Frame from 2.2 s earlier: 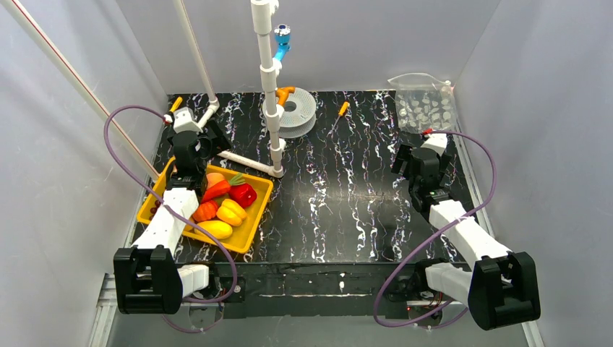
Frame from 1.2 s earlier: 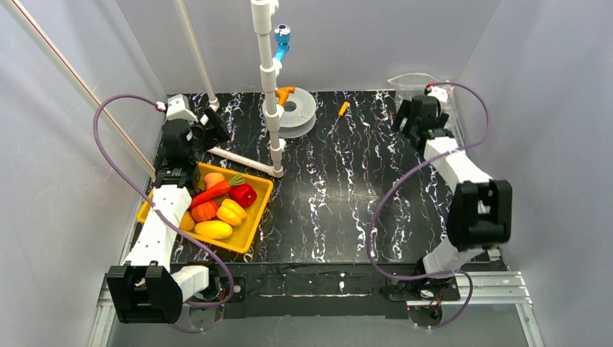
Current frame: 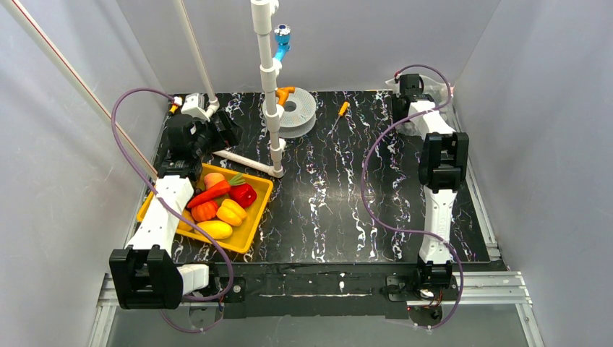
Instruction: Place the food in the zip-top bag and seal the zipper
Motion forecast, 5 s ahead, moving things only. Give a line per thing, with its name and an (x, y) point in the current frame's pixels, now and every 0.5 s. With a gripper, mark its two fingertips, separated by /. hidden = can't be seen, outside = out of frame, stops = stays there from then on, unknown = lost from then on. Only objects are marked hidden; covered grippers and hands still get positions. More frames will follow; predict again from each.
clear zip-top bag: (421, 104) (372, 152) (333, 192) (343, 197) (346, 204) (350, 196) (350, 195) (365, 198) (358, 199) (343, 199) (342, 204)
robot's left gripper: (217, 134)/(242, 128) (221, 136)/(244, 128) (223, 137)/(246, 128) (218, 135)/(242, 126) (204, 137)/(231, 130) (204, 137)/(232, 130) (206, 137)/(233, 130) (207, 138)/(234, 130) (234, 147)/(260, 143) (285, 205)/(301, 196) (305, 218)/(314, 212)
robot's right gripper: (399, 121)/(406, 121) (375, 141)/(375, 141) (350, 225)/(357, 222) (337, 211)/(362, 207) (303, 178)/(331, 175) (303, 192)/(325, 182) (307, 188)/(324, 177) (327, 184)/(327, 183) (340, 189)/(340, 189) (332, 198)/(332, 198) (331, 194)/(331, 194)

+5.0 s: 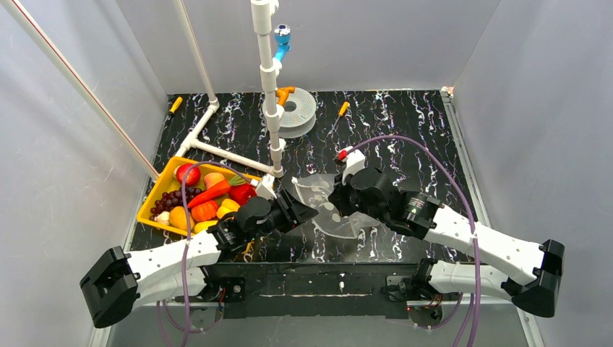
robot's left gripper: (308, 215)/(316, 211) (315, 210)/(315, 210) (315, 209)/(315, 209) (311, 207)/(312, 207) (311, 210)/(311, 210) (274, 202)/(300, 204) (221, 197)/(250, 188) (202, 197)/(221, 173) (206, 206)/(206, 179) (208, 198)/(203, 180) (212, 198)/(205, 182)
robot's right gripper: (330, 196)/(330, 196) (329, 199)/(334, 196) (328, 198)/(338, 190) (336, 198)/(336, 198) (336, 196)/(336, 196) (345, 192)/(345, 192) stops

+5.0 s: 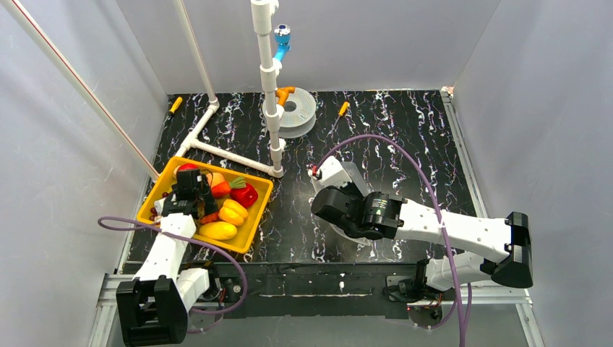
clear zip-top bag: (344, 203) (344, 203) (343, 202) (338, 197) (335, 194) (335, 194) (336, 195) (337, 192) (336, 192) (334, 193) (331, 194)
toy carrot: (216, 192) (216, 192) (227, 173) (271, 173) (302, 183) (303, 176) (301, 173) (304, 183) (307, 187) (316, 199) (323, 209)
robot's left gripper: (212, 199)/(205, 180) (212, 197)/(207, 185) (207, 193)/(205, 185) (227, 155)/(229, 148) (292, 172)/(296, 173) (305, 175)/(311, 177) (295, 161)/(300, 163) (299, 166)/(305, 168) (302, 177)/(308, 178) (305, 181)/(311, 180) (296, 189)/(316, 187)
robot's right gripper: (348, 193)/(348, 193) (347, 193)/(347, 193) (346, 193)/(346, 193) (344, 192)/(344, 192) (330, 182)/(330, 182) (323, 185)/(323, 185) stops

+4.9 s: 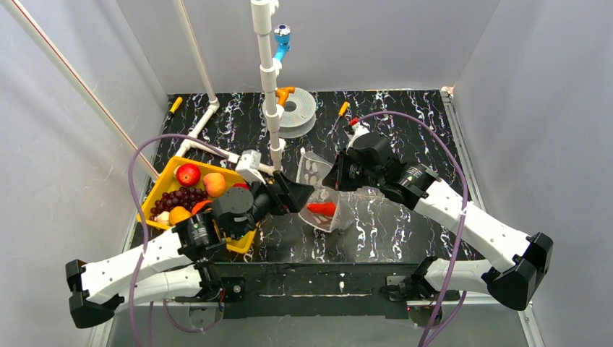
clear zip-top bag: (331, 194) (331, 194) (331, 194) (330, 195) (329, 191) (329, 186) (336, 186) (344, 187) stops
toy carrot: (323, 209) (324, 210) (325, 211) (330, 221) (330, 220) (331, 212) (342, 212) (353, 212) (356, 215) stops
robot's left gripper: (291, 186)/(313, 185) (273, 188)/(296, 187) (311, 203)/(314, 203) (322, 195)/(322, 194) (325, 195)/(325, 195) (321, 194)/(321, 194) (297, 190)/(316, 191) (226, 196)/(257, 193) (217, 218)/(242, 203) (220, 220)/(237, 202) (225, 220)/(239, 205)
robot's right gripper: (324, 181)/(324, 181) (331, 183)/(331, 183) (332, 183)/(332, 183) (344, 175)/(344, 175) (344, 176)/(344, 176) (347, 171)/(347, 171) (351, 174)/(351, 174) stops

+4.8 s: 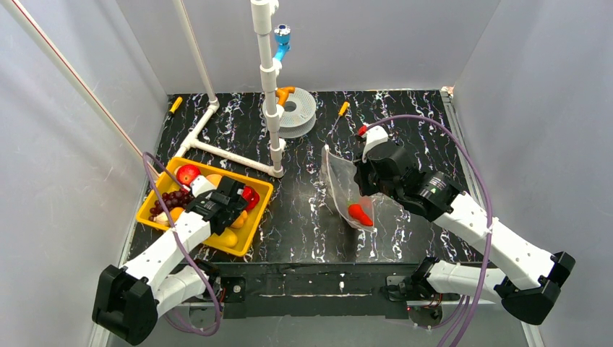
clear zip-top bag: (347, 190) (345, 190) (345, 190) (345, 190) (340, 190) stops
toy carrot: (358, 214) (356, 215) (357, 214) (358, 214) (350, 213) (342, 214) (347, 217) stops
yellow bell pepper: (235, 216) (235, 216) (250, 195) (305, 186) (327, 192) (327, 187) (335, 206) (333, 199) stops
robot's left gripper: (222, 222)/(238, 205) (224, 220)/(238, 206) (240, 196)/(256, 189) (312, 193)/(316, 200) (325, 179)/(336, 182) (313, 184)/(331, 183) (312, 188)/(333, 192) (290, 176)/(312, 187) (215, 186)/(246, 178) (204, 218)/(232, 199) (213, 235)/(232, 212)
robot's right gripper: (356, 177)/(356, 177) (355, 177)/(355, 177) (353, 177)/(353, 177) (347, 180)/(347, 180) (342, 179)/(342, 179) stops

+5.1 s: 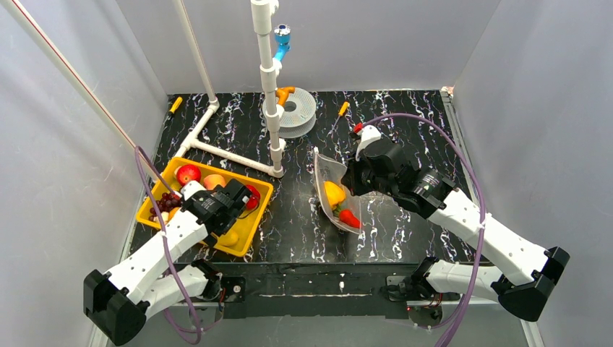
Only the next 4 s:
yellow oblong mango: (219, 235) (219, 235) hidden hidden (240, 186) (293, 166) (316, 178) (321, 188) (326, 195)
robot's left gripper: (212, 234)/(232, 211) (215, 241)/(227, 221) (216, 243)/(226, 226) (218, 228)/(227, 213) (243, 189)/(254, 181) (298, 179)/(301, 183) (316, 198)/(322, 196) (310, 197)/(319, 191) (312, 190)/(327, 183)

